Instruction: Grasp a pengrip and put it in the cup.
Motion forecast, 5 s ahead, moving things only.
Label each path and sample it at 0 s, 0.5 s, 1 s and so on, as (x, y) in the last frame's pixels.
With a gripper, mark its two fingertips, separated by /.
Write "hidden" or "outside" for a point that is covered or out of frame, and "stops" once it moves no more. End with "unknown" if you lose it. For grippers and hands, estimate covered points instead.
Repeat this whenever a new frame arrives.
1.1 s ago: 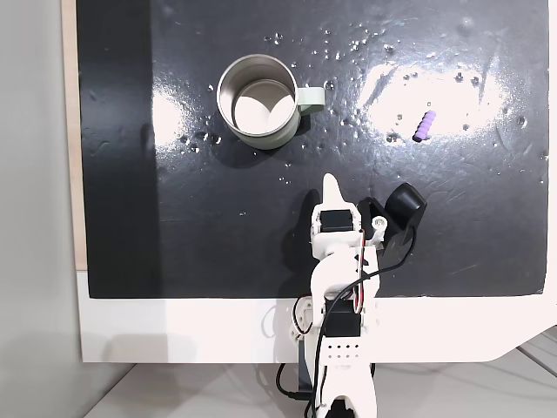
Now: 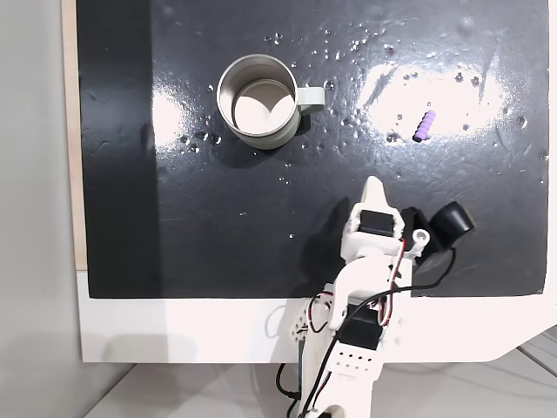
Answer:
gripper: (381, 180)/(381, 180) (405, 153)/(405, 153) (414, 134)/(414, 134) (426, 119)/(426, 119) (418, 128)/(416, 122) (441, 123)/(430, 107) (439, 120)/(420, 102) (428, 131)/(404, 114) (428, 133)/(426, 132) (370, 141)/(368, 140) (307, 106)/(306, 104)

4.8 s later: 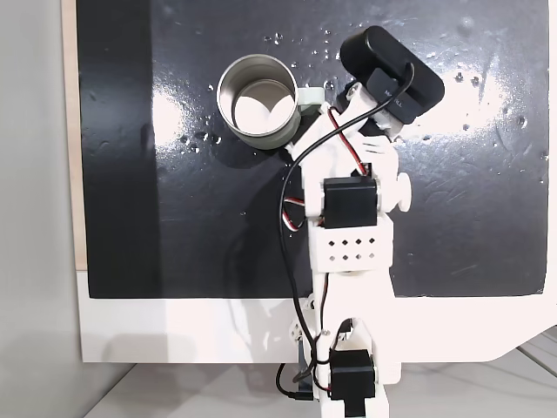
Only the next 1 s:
gripper: (331, 127)/(330, 126) (296, 87)/(295, 85) (253, 106)/(253, 105)

